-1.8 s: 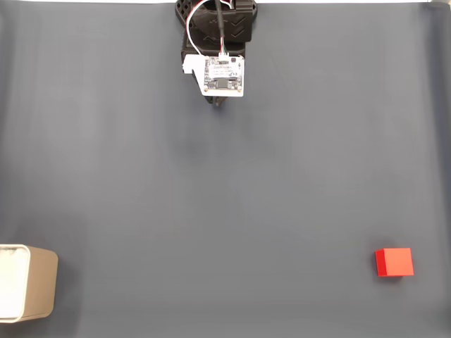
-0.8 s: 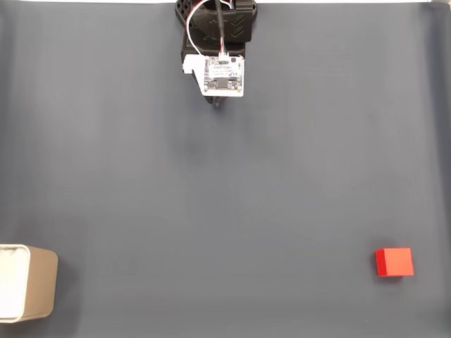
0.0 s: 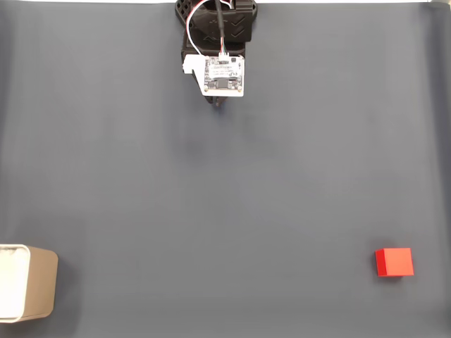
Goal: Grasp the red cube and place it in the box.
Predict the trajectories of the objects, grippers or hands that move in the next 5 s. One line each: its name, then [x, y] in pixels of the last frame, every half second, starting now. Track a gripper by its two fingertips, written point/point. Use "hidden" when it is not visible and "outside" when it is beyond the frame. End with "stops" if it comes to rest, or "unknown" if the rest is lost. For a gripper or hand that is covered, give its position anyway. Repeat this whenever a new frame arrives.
black robot gripper: [211, 103]/[218, 106] [211, 103]/[218, 106] [210, 108]/[217, 111] [211, 129]/[218, 131] [219, 131]/[227, 133] [232, 134]/[241, 135] [269, 144]/[279, 144] [294, 159]/[304, 158] [319, 190]/[333, 185] [343, 219]/[372, 208] [359, 240]/[395, 224]

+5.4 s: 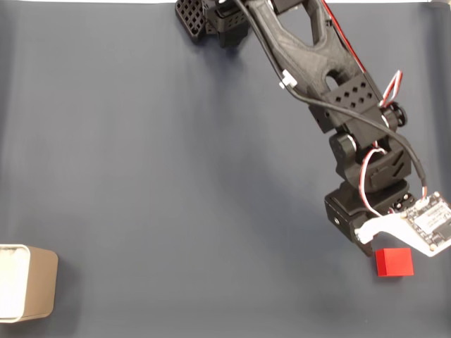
red cube: [395, 262] [395, 262] [395, 262] [395, 262] [398, 260] [404, 255] [407, 253] [405, 252] [403, 252] [390, 243] [370, 229]
black robot gripper: [369, 256]/[411, 236] [371, 260]/[412, 240] [372, 265]/[414, 245] [374, 269]/[416, 248] [381, 270]/[418, 249] [391, 268]/[420, 250] [395, 268]/[421, 249] [392, 267]/[419, 248] [389, 266]/[417, 247] [375, 257]/[405, 239] [352, 242]/[385, 227]

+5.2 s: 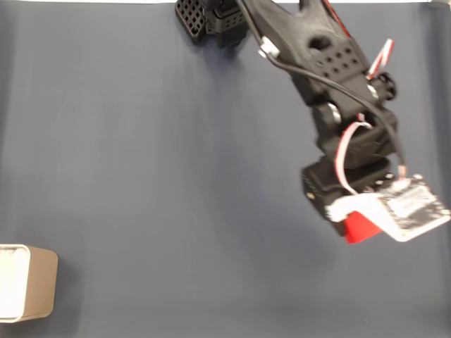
red cube: [362, 224] [273, 231] [168, 250] [88, 277] [23, 280] hidden hidden hidden [3, 289] [7, 284] [8, 283]
black robot gripper: [343, 236]/[378, 222] [252, 239]/[294, 236] [147, 252]/[190, 263] [68, 274]/[110, 295] [15, 276]/[32, 304] [0, 263]/[1, 295] [0, 259]/[0, 293] [0, 262]/[0, 296] [0, 264]/[10, 306] [0, 266]/[27, 314] [0, 267]/[32, 318]

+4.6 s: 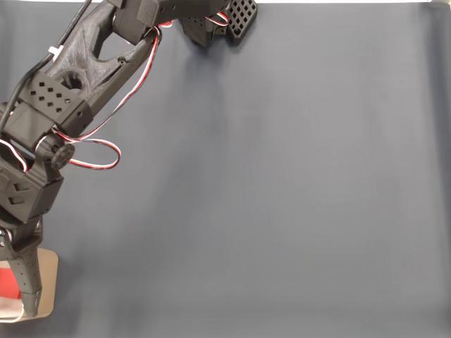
black robot gripper: [0, 267]/[31, 315] [0, 268]/[32, 319] [0, 272]/[23, 322] [3, 285]/[27, 311] [99, 299]/[114, 306] [197, 259]/[207, 262] [219, 206]/[228, 207] [218, 168]/[227, 169] [216, 144]/[225, 145] [216, 132]/[224, 133] [215, 121]/[222, 123]

